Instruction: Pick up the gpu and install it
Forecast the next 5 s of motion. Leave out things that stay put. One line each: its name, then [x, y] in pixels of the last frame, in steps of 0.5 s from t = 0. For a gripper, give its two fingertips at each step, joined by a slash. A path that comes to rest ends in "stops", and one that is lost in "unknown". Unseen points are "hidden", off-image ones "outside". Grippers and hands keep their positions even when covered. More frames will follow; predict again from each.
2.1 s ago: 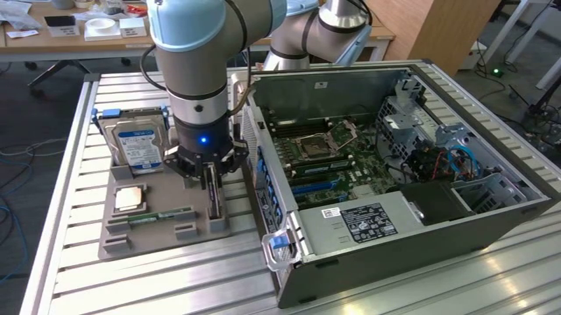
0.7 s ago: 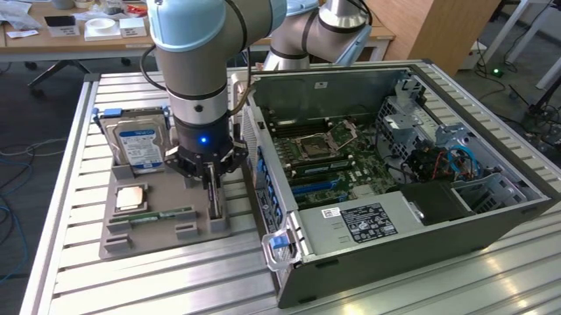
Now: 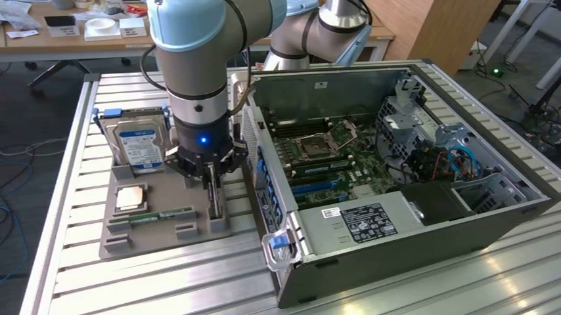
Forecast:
graphics card: [212, 187] [212, 187] [212, 186] [211, 183] [211, 177] [210, 168] [209, 159] [209, 150] [208, 141] [207, 132] [206, 123]
gripper: [216, 186]/[207, 187] [216, 186]/[207, 187] [216, 186]/[207, 187] [216, 185]/[207, 187] [215, 173]/[205, 175] [214, 165]/[204, 166] [214, 156]/[203, 157] [213, 148]/[202, 149] [212, 140]/[201, 141] [212, 131]/[200, 132] [211, 121]/[199, 122]

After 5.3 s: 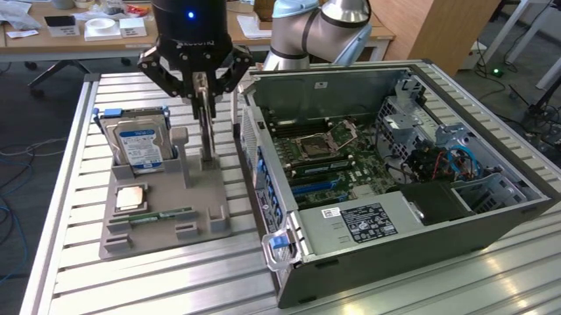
graphics card: [206, 117] [206, 113] [205, 109] [205, 105] [204, 101] [204, 99] [204, 99] [208, 98] [215, 97] [224, 96] [235, 96]
gripper: [210, 115]/[198, 116] [210, 106]/[197, 107] [209, 104]/[197, 105] [209, 104]/[197, 105] [209, 101]/[197, 102] [209, 99]/[196, 100] [209, 99]/[196, 99] [212, 98]/[200, 99] [219, 98]/[206, 99] [228, 97]/[216, 98] [239, 96]/[227, 97]

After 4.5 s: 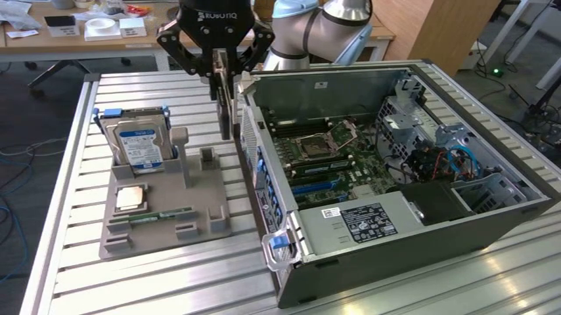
graphics card: [224, 96] [235, 96] [246, 95] [258, 94] [273, 93] [287, 92] [300, 91] [313, 89] [326, 88] [337, 87] [348, 86]
gripper: [228, 97]/[216, 98] [239, 96]/[227, 97] [249, 95]/[237, 96] [261, 94]/[249, 95] [273, 93]/[261, 94] [286, 92]/[275, 93] [300, 91]/[289, 91] [313, 90]/[303, 90] [327, 88]/[317, 89] [340, 87]/[330, 88] [353, 86]/[343, 87]

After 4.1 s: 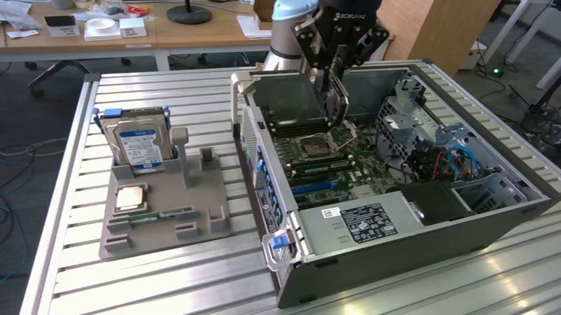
graphics card: [329, 88] [339, 87] [350, 86] [361, 85] [372, 84] [381, 83] [389, 82] [395, 81] [400, 80] stops
gripper: [330, 88]/[319, 89] [343, 87]/[333, 88] [355, 86]/[345, 87] [366, 85]/[356, 86] [376, 84]/[366, 85] [385, 83]/[376, 84] [393, 83]/[384, 83] [400, 82]/[391, 83] [407, 81]/[398, 82] stops

